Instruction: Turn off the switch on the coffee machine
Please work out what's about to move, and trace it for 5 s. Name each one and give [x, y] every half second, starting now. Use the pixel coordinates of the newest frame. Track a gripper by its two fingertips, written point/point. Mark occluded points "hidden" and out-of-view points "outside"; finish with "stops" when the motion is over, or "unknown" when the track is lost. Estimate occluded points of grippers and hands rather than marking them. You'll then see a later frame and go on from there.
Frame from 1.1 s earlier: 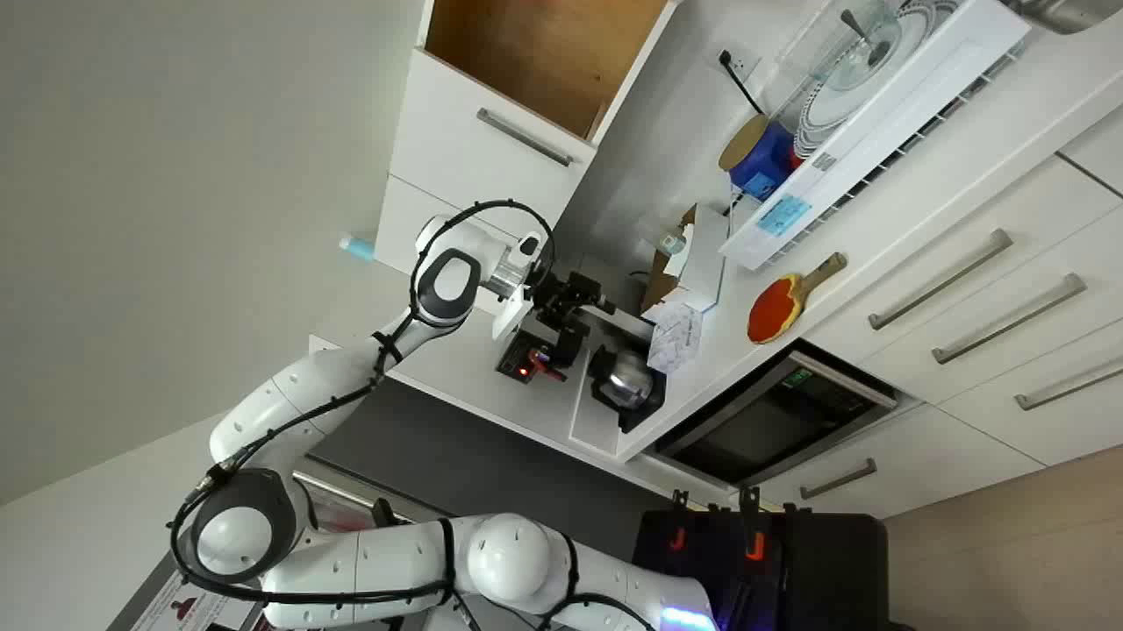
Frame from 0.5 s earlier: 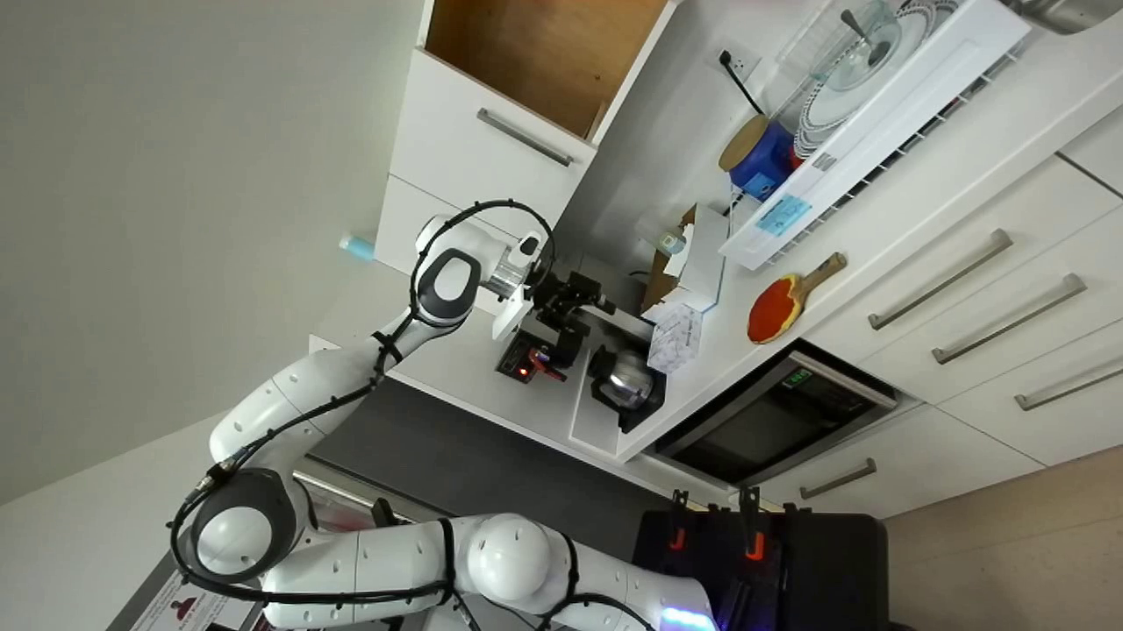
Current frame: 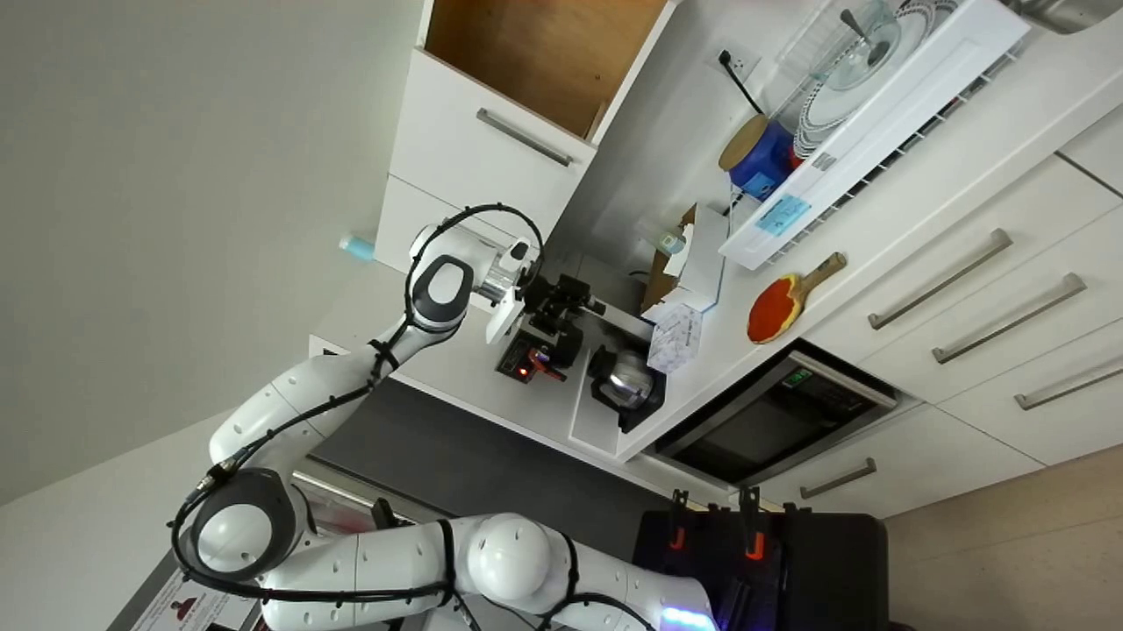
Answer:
gripper: [604, 311]/[582, 334] [582, 343]/[562, 365] [572, 360]/[550, 382] [564, 363]/[543, 384] [548, 377]/[537, 387] [535, 387]/[535, 387] [530, 384]/[530, 384] [521, 386]/[520, 386] stops

